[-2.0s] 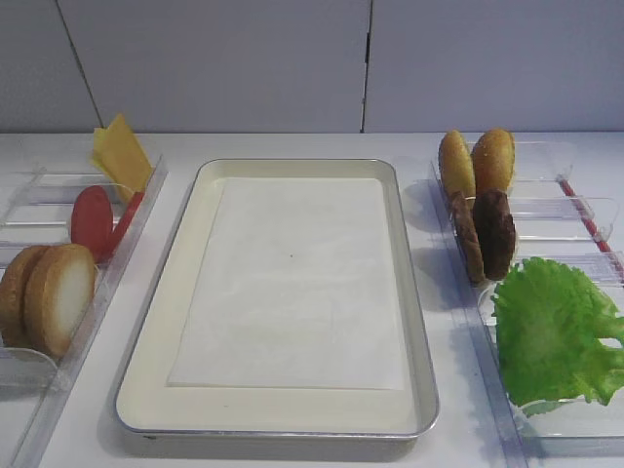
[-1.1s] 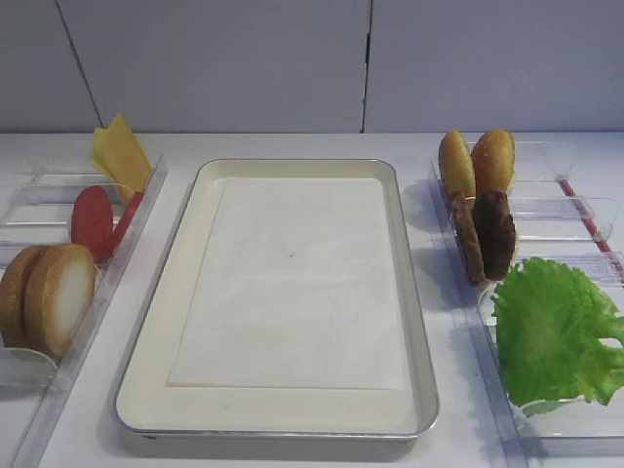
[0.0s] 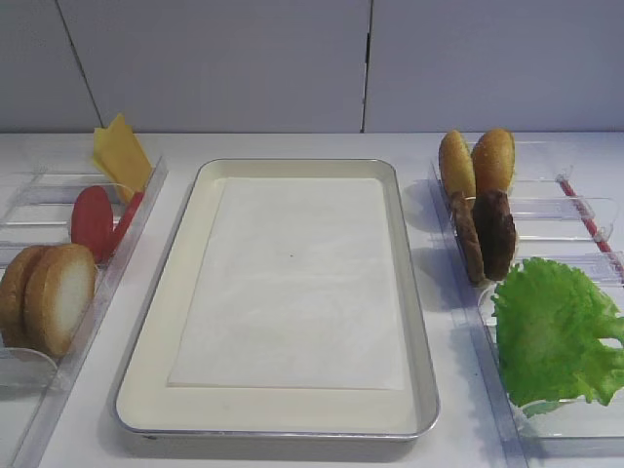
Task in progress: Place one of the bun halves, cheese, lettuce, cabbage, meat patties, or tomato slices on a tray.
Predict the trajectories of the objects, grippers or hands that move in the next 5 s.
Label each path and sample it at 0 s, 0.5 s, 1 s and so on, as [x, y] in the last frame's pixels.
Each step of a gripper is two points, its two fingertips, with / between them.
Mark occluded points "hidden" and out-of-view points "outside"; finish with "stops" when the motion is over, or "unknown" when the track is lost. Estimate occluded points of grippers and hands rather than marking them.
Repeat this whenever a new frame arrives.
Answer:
robot's left gripper: outside outside outside/[62, 228] [49, 258]/[110, 252] [44, 241]/[107, 236] [48, 249]/[110, 243] [49, 258]/[111, 252] [53, 279]/[112, 280] [52, 285]/[80, 285] [53, 285]/[71, 285] [53, 276]/[70, 276]

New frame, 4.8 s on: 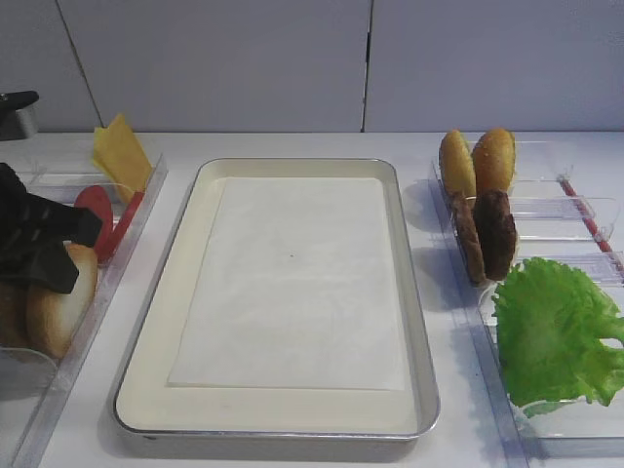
bun half with pale cut face: [61, 299] [64, 281] [79, 254] [136, 212] [212, 201] [258, 245] [304, 290] [306, 302] [300, 296] [301, 301] [302, 305]
robot's left gripper: [54, 286]/[71, 286] [49, 270]/[66, 271] [44, 233]/[61, 233] [123, 186]/[137, 182] [204, 188]/[216, 181] [265, 248]/[277, 240] [281, 281]/[292, 273] [287, 293]/[297, 286] [282, 288]/[292, 281] [284, 291]/[294, 284] [280, 301]/[290, 294]

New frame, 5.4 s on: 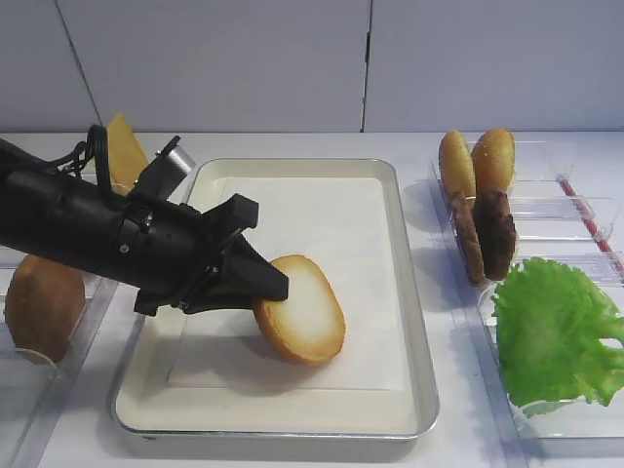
bun half with pale cut face: [299, 309] [300, 304] [301, 304] [292, 310] [286, 316] stops
robot's left gripper: [280, 299]/[289, 292] [281, 296]/[291, 289] [280, 298]/[294, 289] [262, 299]/[292, 288] [242, 306]/[274, 302] [231, 270]/[263, 271] [171, 197]/[206, 212] [57, 130]/[101, 154] outside outside outside

